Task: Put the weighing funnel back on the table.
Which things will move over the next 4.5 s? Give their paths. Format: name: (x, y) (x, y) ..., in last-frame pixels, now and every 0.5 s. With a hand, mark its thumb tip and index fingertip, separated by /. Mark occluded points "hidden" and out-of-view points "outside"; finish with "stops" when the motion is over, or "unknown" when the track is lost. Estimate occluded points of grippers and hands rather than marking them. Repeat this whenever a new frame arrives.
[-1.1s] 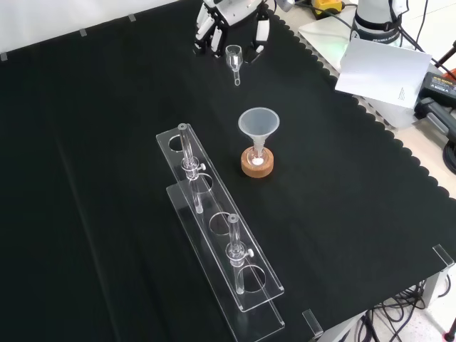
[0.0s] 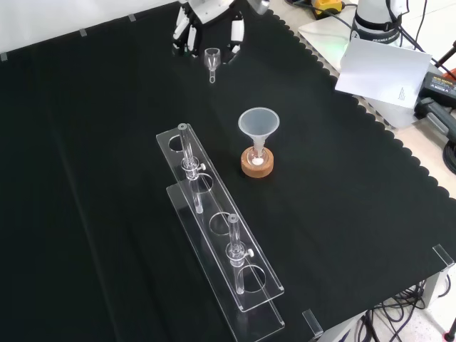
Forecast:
clear glass weighing funnel: (212, 63) (199, 68) (180, 84) (171, 102) (164, 119) (162, 131) (161, 141) (163, 146) stops
white five-fingered robot hand: (224, 61)/(195, 56) (211, 67)/(182, 62) (192, 84)/(163, 79) (183, 101)/(154, 98) (176, 118)/(148, 117) (174, 129)/(146, 130) (173, 138)/(145, 141) (174, 143)/(147, 146) (176, 145)/(148, 149) (176, 145)/(147, 150)

